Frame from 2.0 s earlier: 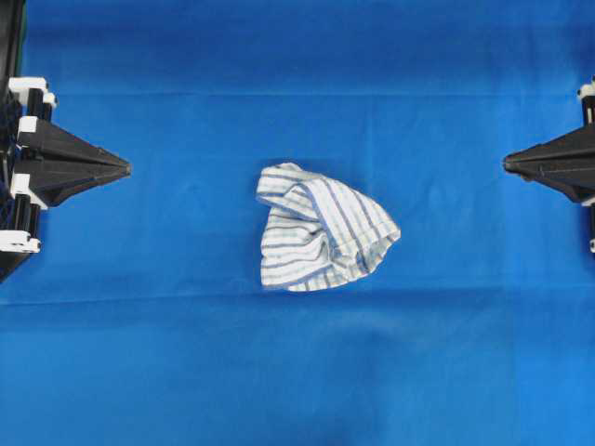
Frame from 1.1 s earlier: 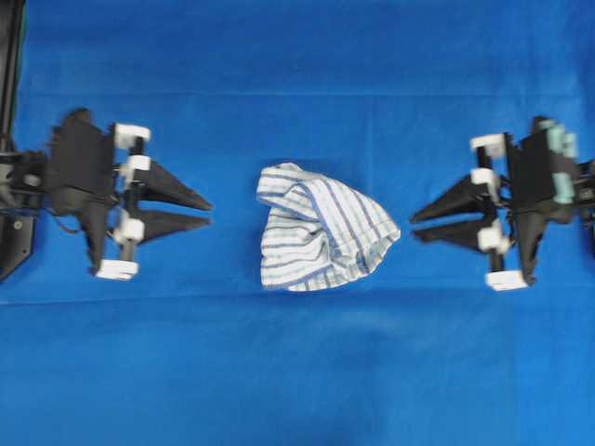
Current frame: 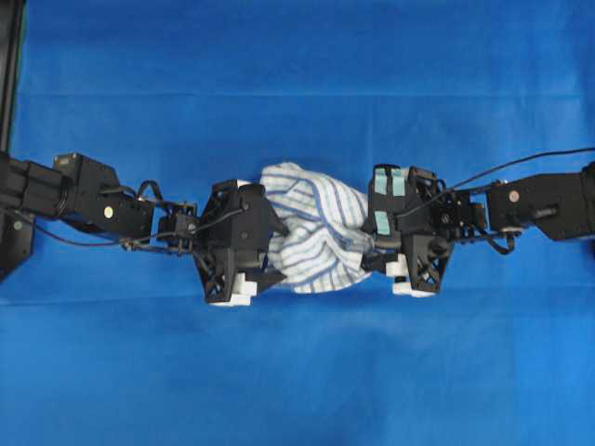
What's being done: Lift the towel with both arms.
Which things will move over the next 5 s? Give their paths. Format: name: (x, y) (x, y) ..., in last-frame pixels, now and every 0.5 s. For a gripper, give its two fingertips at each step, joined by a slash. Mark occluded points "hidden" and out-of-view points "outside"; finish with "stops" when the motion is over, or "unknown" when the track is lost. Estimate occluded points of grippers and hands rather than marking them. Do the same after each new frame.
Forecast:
white towel with blue stripes: (319, 229) (315, 219) (312, 206) (312, 141) (309, 91) (314, 115) (327, 194) (324, 207) stops
robot's left gripper: (291, 232)/(286, 287) (279, 251)/(279, 257) (269, 211)/(269, 219) (260, 148)/(260, 158) (229, 84)/(229, 96) (224, 64)/(224, 106) (227, 50)/(223, 156) (260, 144)/(253, 228) (291, 218)/(279, 288) (293, 243)/(282, 305) (292, 256)/(285, 296)
robot's right gripper: (361, 269)/(364, 217) (358, 243)/(360, 224) (352, 221)/(354, 199) (359, 161)/(361, 134) (371, 94)/(375, 60) (370, 94)/(376, 46) (367, 118)/(379, 24) (363, 193)/(368, 116) (358, 264)/(358, 201) (371, 280)/(372, 225) (365, 253)/(367, 225)

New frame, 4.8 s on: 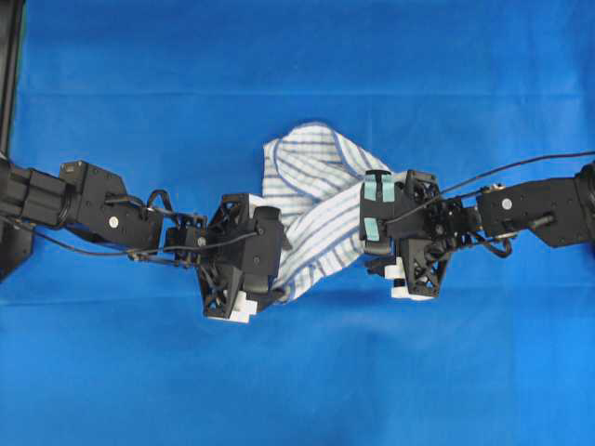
white towel with blue stripes: (324, 207) (322, 203) (308, 196) (301, 146) (299, 124) (299, 115) (361, 152) (381, 184) (381, 190) stops
robot's left gripper: (296, 246)/(286, 306) (286, 271)/(285, 277) (278, 225)/(277, 233) (249, 145)/(249, 154) (233, 94)/(232, 106) (231, 87)/(230, 100) (228, 30)/(220, 141) (240, 80)/(235, 171) (288, 140)/(283, 214) (318, 177)/(313, 238) (327, 190)/(322, 246)
robot's right gripper: (365, 273)/(368, 220) (364, 244)/(365, 227) (356, 209)/(358, 189) (367, 132)/(371, 106) (382, 63)/(389, 31) (386, 57)/(393, 23) (372, 94)/outside (369, 131)/(386, 47) (380, 208)/(395, 143) (390, 257)/(406, 202) (390, 280)/(405, 231)

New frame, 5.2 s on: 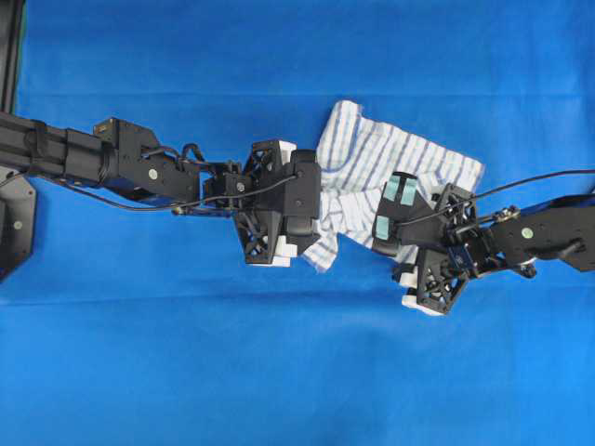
white towel with blue stripes: (381, 190) (378, 185) (328, 196) (285, 148) (267, 97) (276, 126) (288, 168) (295, 191) stops
robot's left gripper: (329, 190)/(325, 245) (319, 206)/(319, 212) (285, 180)/(284, 187) (222, 129)/(221, 138) (191, 64)/(190, 76) (193, 24)/(189, 97) (196, 5)/(191, 123) (239, 103)/(233, 192) (260, 194)/(249, 266) (270, 237)/(258, 299) (266, 253)/(262, 279)
robot's right gripper: (391, 282)/(406, 232) (391, 260)/(396, 243) (363, 212)/(370, 192) (341, 151)/(348, 124) (346, 92)/(354, 59) (345, 94)/(358, 35) (342, 110)/(366, 6) (342, 167)/(361, 86) (354, 229)/(369, 164) (364, 265)/(375, 209) (362, 255)/(368, 221)

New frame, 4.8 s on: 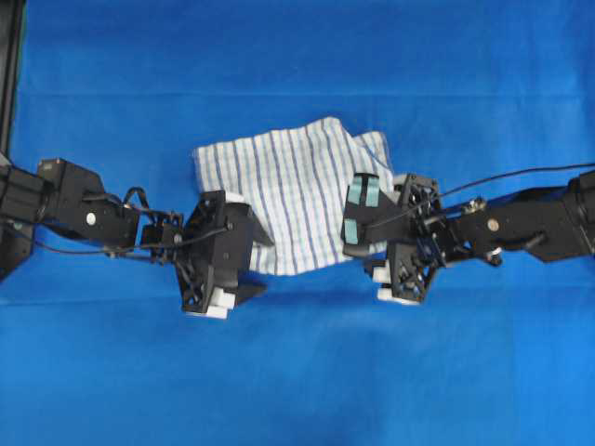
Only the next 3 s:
white towel with blue stripes: (297, 197) (295, 191) (293, 230) (275, 164) (311, 173) (349, 184) (374, 191)
robot's left gripper: (270, 246)/(260, 298) (260, 258)/(259, 263) (254, 233)/(253, 239) (212, 152)/(211, 161) (184, 111)/(182, 122) (198, 65)/(190, 150) (203, 56)/(192, 169)
robot's right gripper: (362, 269)/(372, 216) (358, 239)/(361, 221) (359, 189)/(365, 167) (359, 125)/(366, 96) (369, 95)/(377, 61) (369, 109)/(382, 48) (366, 128)/(390, 26)

